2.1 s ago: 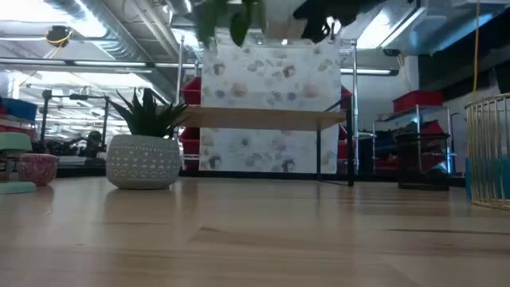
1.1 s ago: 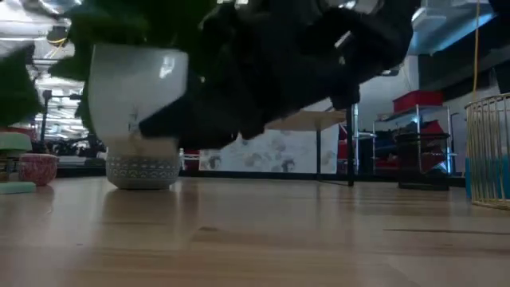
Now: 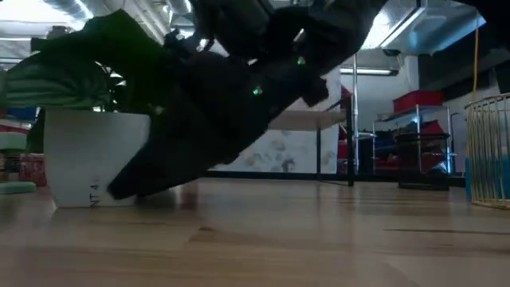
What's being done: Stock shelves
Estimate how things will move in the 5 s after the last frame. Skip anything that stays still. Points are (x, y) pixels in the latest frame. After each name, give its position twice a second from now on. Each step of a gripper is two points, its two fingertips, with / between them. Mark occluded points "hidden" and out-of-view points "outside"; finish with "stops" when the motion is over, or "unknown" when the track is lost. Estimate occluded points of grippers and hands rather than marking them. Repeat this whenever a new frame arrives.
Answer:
left gripper: outside (131, 52)/(147, 44) (144, 84)/(155, 78) (155, 112)/(163, 108) (163, 123)/(169, 119) (171, 134)/(176, 130) (148, 107)/(157, 102) (121, 57)/(135, 50) (96, 20)/(111, 14) (107, 43)/(118, 28) (113, 53)/(121, 33)
right gripper: (108, 191)/(135, 195) (280, 163)/(257, 158) (266, 133)/(258, 130) (257, 108)/(261, 106) (265, 102)/(268, 101) (272, 96)/(274, 95) (310, 73)/(312, 70) (360, 44)/(359, 37) (402, 0)/(390, 12) (419, 0)/(405, 17) (429, 0)/(410, 19)

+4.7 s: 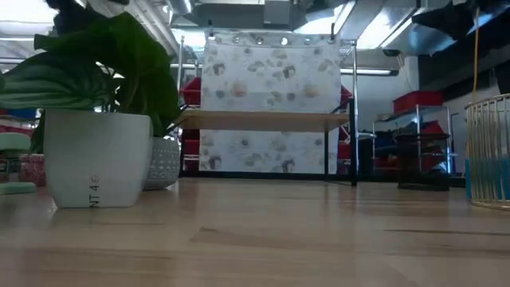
left gripper: (112, 52)/(121, 33) (114, 54)/(120, 33) (121, 53)/(122, 25) (124, 65)/(116, 33) (124, 82)/(112, 51) (124, 87)/(112, 56) stops
right gripper: (426, 0)/(410, 19) (431, 0)/(409, 20) (430, 0)/(402, 28) (416, 23)/(389, 57) (404, 47)/(385, 77) (400, 64)/(385, 91) (400, 78)/(386, 104) stops

